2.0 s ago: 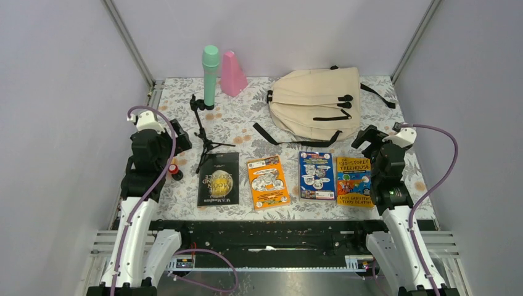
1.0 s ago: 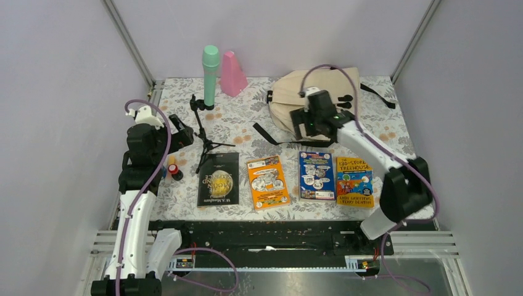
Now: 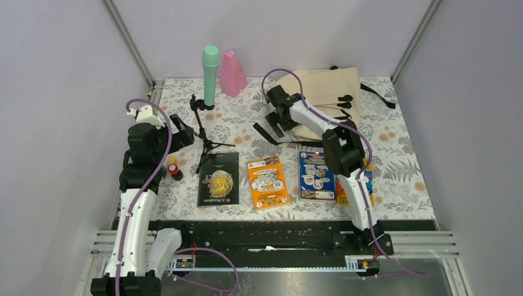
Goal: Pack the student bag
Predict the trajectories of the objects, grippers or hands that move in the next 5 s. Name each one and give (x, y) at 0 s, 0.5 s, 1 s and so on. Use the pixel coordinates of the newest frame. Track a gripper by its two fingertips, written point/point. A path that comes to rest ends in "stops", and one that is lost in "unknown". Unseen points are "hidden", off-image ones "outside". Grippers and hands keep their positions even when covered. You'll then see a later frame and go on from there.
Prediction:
beige canvas backpack: (315, 105) (315, 105) (316, 105) (309, 110) (294, 121) (294, 133) (299, 135) (306, 137) (299, 140) (301, 163) (301, 162)
robot's left gripper: (169, 137)/(192, 129) (169, 137)/(192, 129) (174, 136)/(197, 130) (185, 130)/(207, 132) (208, 131)/(228, 148) (246, 129)/(261, 153) (256, 122)/(271, 147) (271, 137)/(275, 144) (262, 137)/(262, 137) (266, 146)/(267, 147) (266, 143)/(266, 143)
robot's right gripper: (285, 135)/(301, 124) (290, 131)/(300, 123) (300, 128)/(300, 128) (309, 115)/(309, 115) (313, 126)/(313, 126) (323, 115)/(323, 115) (333, 113)/(333, 113) (331, 116)/(331, 116) (313, 125)/(337, 117) (298, 132)/(315, 108) (271, 156)/(282, 133)

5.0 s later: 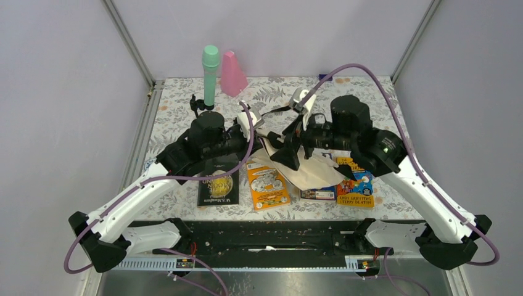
beige canvas backpack: (301, 162) (298, 160) (297, 159) (298, 156) (304, 128) (297, 98) (288, 127) (295, 146) (304, 154) stops
robot's left gripper: (266, 143)/(266, 143) (265, 140)/(266, 140) (264, 138)/(264, 138) (263, 137)/(264, 137) (240, 118)/(259, 141) (229, 109)/(251, 130) (232, 110)/(253, 130) (241, 116)/(260, 133) (240, 149)/(259, 157) (246, 173)/(263, 174) (248, 181)/(263, 177)
robot's right gripper: (270, 156)/(282, 133) (272, 165)/(289, 142) (265, 163)/(284, 141) (275, 149)/(288, 139) (314, 116)/(318, 115) (317, 94)/(320, 95) (304, 125)/(306, 127) (315, 138)/(331, 149) (352, 139)/(377, 150) (320, 161)/(343, 164) (300, 174)/(317, 177)

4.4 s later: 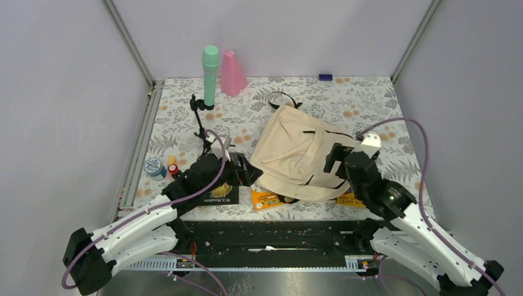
beige canvas backpack: (304, 154) (304, 154) (304, 154) (304, 154) (304, 154) (302, 150) (299, 145) (295, 141) (293, 139) stops
robot's left gripper: (244, 169)/(262, 171) (248, 182)/(262, 178) (255, 181)/(265, 178) (259, 180)/(263, 178) (260, 178)/(261, 178) (260, 177)/(261, 176) (255, 158)/(256, 158) (248, 148)/(250, 148) (244, 145)/(245, 145) stops
robot's right gripper: (327, 156)/(351, 160) (301, 174)/(319, 177) (301, 174)/(315, 177) (303, 178)/(315, 183) (305, 176)/(313, 178) (309, 170)/(309, 170) (308, 160)/(308, 160) (308, 160)/(308, 160) (313, 157)/(313, 157) (323, 156)/(323, 156) (330, 155)/(330, 155)

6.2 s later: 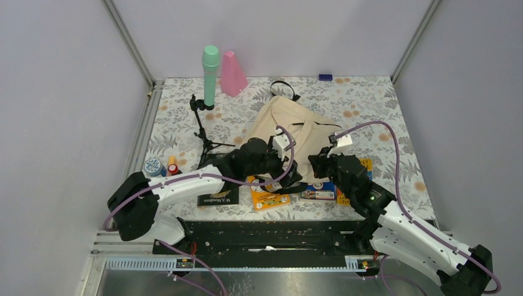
beige canvas backpack: (289, 141) (289, 141) (289, 141) (289, 141) (289, 141) (287, 143) (285, 144) (283, 147) (283, 152) stops
robot's left gripper: (289, 159)/(302, 176) (300, 160)/(310, 175) (309, 165)/(312, 169) (309, 168)/(310, 168) (309, 167)/(309, 167) (304, 168)/(304, 168) (295, 173)/(295, 173) (283, 182)/(283, 183) (275, 190)/(276, 191) (268, 192)/(269, 193) (282, 165)/(297, 179)
robot's right gripper: (309, 156)/(309, 156) (312, 157)/(312, 157) (318, 157)/(318, 157) (322, 155)/(322, 155) (328, 150)/(328, 150) (329, 148)/(329, 148) (331, 150)/(331, 150) (335, 150)/(335, 150) (338, 148)/(338, 148) (336, 146)/(336, 146) (324, 150)/(324, 150)

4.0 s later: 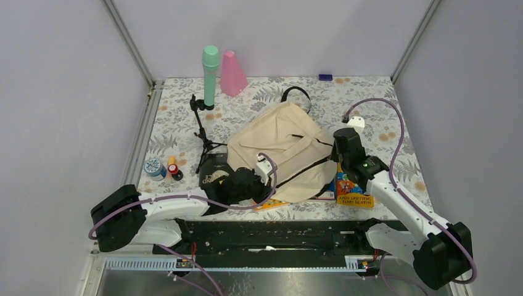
beige canvas backpack: (283, 152) (282, 154) (281, 155) (281, 155) (281, 155) (280, 156) (278, 159) (277, 161) (274, 165) (271, 168) (271, 168)
robot's left gripper: (274, 191)/(275, 191) (267, 191)/(269, 194) (285, 163)/(300, 176) (301, 164)/(312, 172) (308, 164)/(313, 168) (311, 167)/(311, 167) (300, 173)/(301, 173) (293, 177)/(294, 178) (285, 182)/(286, 182) (276, 187)/(277, 188) (293, 165)/(305, 178)
robot's right gripper: (338, 148)/(338, 148) (335, 146)/(335, 146) (323, 150)/(323, 150) (324, 151)/(324, 151) (324, 152)/(324, 152) (328, 151)/(328, 151) (330, 154)/(330, 154) (331, 153)/(331, 153) (329, 155)/(329, 155) (319, 157)/(319, 157) (313, 161)/(313, 161)

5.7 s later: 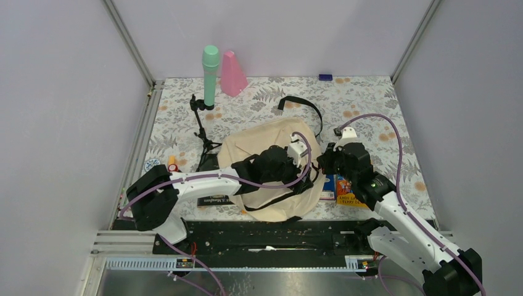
robot's left gripper: (301, 172)/(313, 184) (300, 169)/(314, 182) (300, 166)/(314, 179) (300, 168)/(314, 180) (300, 171)/(314, 185) (301, 176)/(316, 191) (308, 186)/(308, 186) (303, 194)/(304, 194) (300, 198)/(300, 198) (290, 196)/(290, 197) (284, 197)/(284, 197)

